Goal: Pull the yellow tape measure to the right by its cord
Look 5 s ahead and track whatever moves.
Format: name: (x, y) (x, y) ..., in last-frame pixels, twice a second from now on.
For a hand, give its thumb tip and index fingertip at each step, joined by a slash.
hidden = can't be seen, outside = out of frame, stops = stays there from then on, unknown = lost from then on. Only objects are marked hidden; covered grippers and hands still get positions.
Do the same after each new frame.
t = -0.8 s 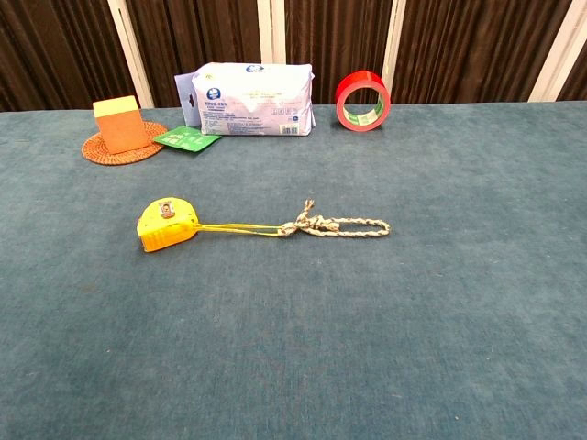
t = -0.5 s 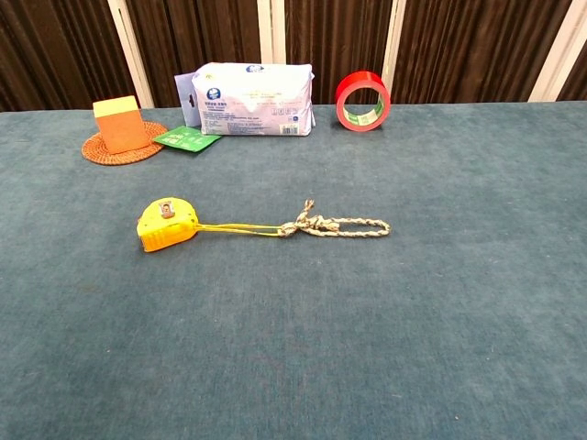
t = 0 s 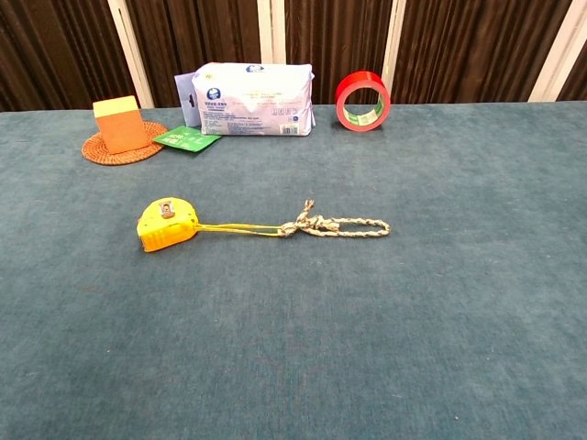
knotted beige rope loop: (330, 225) (330, 225) (330, 225) (330, 225) (330, 225) (330, 225) (330, 225) (330, 225) (332, 226) (332, 218) (344, 203)
five-fingered robot hand: outside outside (583, 195)/(538, 115) (437, 211)/(428, 189) (397, 225)/(393, 209) (382, 236)/(380, 223) (379, 240)/(378, 227) (376, 239)/(375, 230) (378, 240)/(378, 234) (380, 225)/(381, 218) (397, 201)/(399, 195)

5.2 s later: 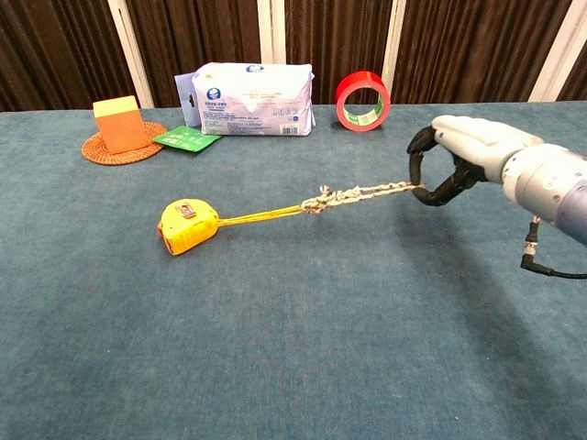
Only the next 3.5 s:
yellow tape measure: (188, 225) (246, 224) (308, 221) (383, 214) (459, 203) (494, 201) stops
knotted beige rope loop: (356, 194) (410, 178) (466, 163) (537, 140) (581, 129) hidden hidden hidden
five-fingered robot hand: (414, 190)/(415, 183) (469, 166)/(471, 160) (524, 146)/(526, 139) outside outside outside outside outside

